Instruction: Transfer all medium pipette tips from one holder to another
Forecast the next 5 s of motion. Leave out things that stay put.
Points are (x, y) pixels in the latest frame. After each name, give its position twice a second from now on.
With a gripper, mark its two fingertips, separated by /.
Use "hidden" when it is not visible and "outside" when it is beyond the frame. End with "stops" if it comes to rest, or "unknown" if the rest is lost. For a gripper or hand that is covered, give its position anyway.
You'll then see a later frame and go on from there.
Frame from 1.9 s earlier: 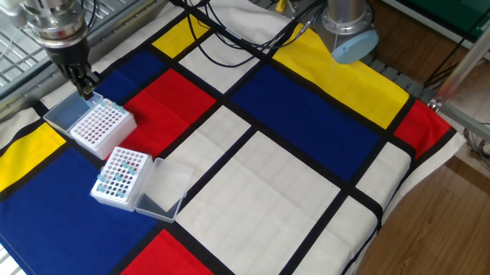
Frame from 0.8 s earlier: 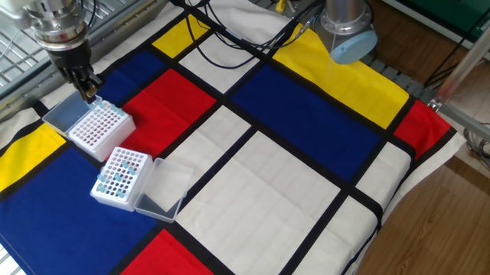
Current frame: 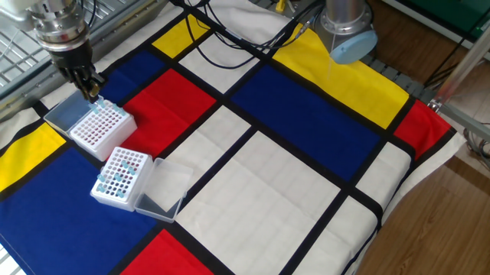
robot gripper: (91, 102)/(98, 99) (87, 102)/(98, 103) (86, 111)/(98, 114) (92, 132)/(105, 136) (99, 143)/(112, 148) (107, 154)/(119, 159) (116, 165)/(126, 170) stops

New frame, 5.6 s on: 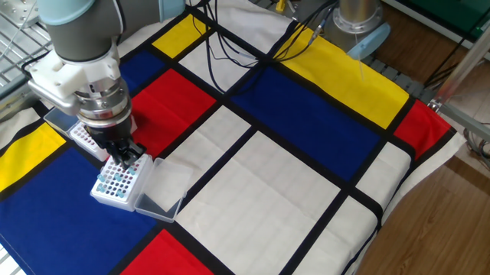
light blue pipette tip: (126, 167) (126, 168) (125, 169) (125, 170) (123, 164) (123, 153) (120, 144) (102, 117) (95, 105) stops
robot gripper: (118, 163)/(127, 168) (119, 165)/(125, 168) (119, 166)/(124, 168) (118, 166)/(123, 168) (117, 160)/(122, 162) (116, 149)/(121, 150) (113, 141)/(119, 141) (95, 115)/(102, 112) (89, 101)/(96, 97) stops

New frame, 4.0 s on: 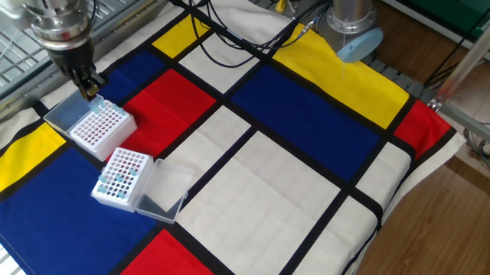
light blue pipette tip: (95, 105) (96, 106) (98, 107) (99, 108) (100, 112) stops
robot gripper: (89, 101)/(96, 97) (90, 101)/(97, 98) (92, 102)/(99, 99) (93, 103)/(100, 100) (93, 108)/(100, 105) stops

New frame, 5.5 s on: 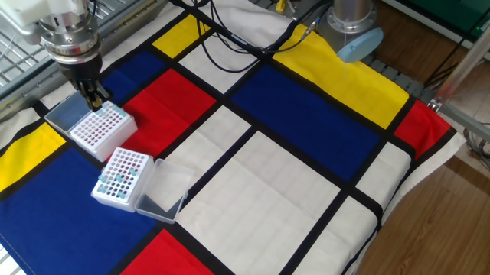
light blue pipette tip: (101, 114) (100, 116) (100, 116) (101, 118) (103, 120) (107, 122) (107, 122) hidden hidden hidden hidden
robot gripper: (94, 111)/(102, 107) (93, 114)/(100, 110) (93, 114)/(100, 110) (93, 116)/(100, 113) (93, 114)/(102, 116) (95, 112)/(106, 115) (95, 116)/(106, 120) (98, 123)/(106, 125) (107, 137)/(115, 141) (116, 156)/(124, 160) (118, 170)/(127, 176)

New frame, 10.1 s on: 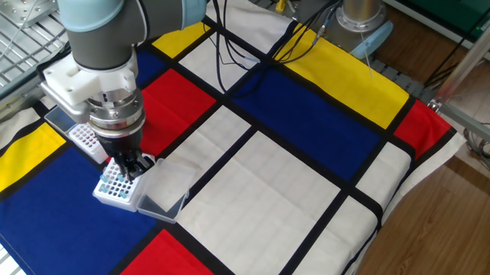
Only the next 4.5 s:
light blue pipette tip: hidden hidden hidden hidden hidden hidden (133, 177) (131, 177) (128, 174) (124, 171)
robot gripper: (124, 176)/(133, 181) (122, 174)/(131, 180) (122, 176)/(132, 181) (123, 175)/(132, 180) (123, 173)/(132, 178) (124, 173)/(132, 177) (126, 176)/(131, 178) (124, 176)/(130, 177) (120, 172)/(126, 173) (116, 168)/(122, 170)

